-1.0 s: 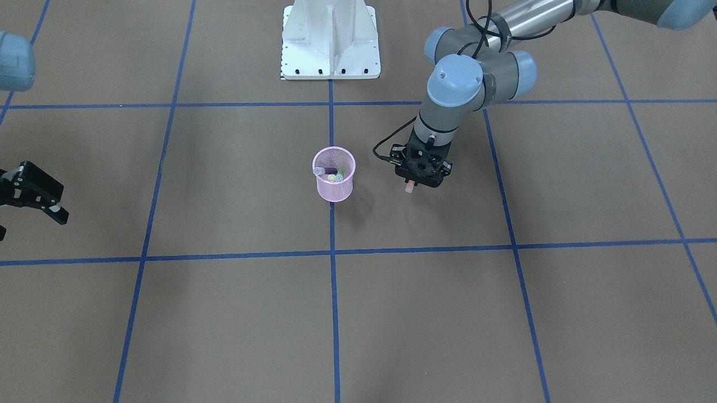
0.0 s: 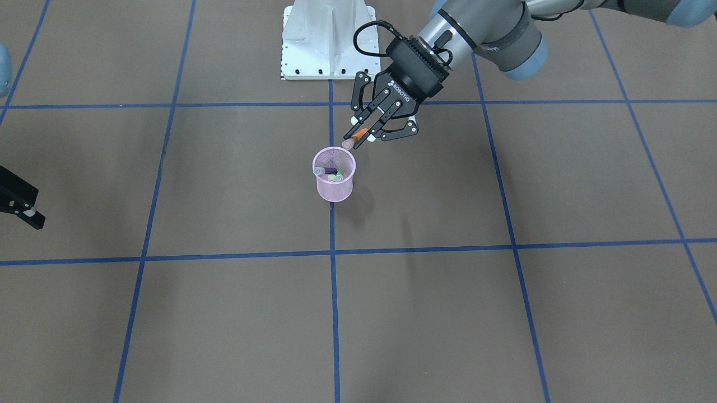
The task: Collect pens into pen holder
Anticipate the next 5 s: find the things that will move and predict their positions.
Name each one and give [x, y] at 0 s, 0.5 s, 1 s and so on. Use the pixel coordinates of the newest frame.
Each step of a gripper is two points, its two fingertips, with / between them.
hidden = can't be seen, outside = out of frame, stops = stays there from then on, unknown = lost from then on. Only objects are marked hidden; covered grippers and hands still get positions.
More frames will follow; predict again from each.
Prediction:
orange pen: [360, 134] [356, 154] [352, 168] [345, 172] [339, 176] stops
robot's left gripper: [354, 146]/[347, 139] [351, 174]/[345, 166] [346, 172]/[341, 165] [340, 165]/[336, 158] [341, 165]/[331, 152] [366, 179]/[338, 144] [441, 191]/[404, 163] [560, 183]/[514, 164] [714, 164]/[660, 147] outside outside
robot's right gripper: [36, 228]/outside [30, 228]/outside [27, 227]/outside [26, 227]/outside [25, 227]/outside [1, 232]/outside outside outside outside outside outside

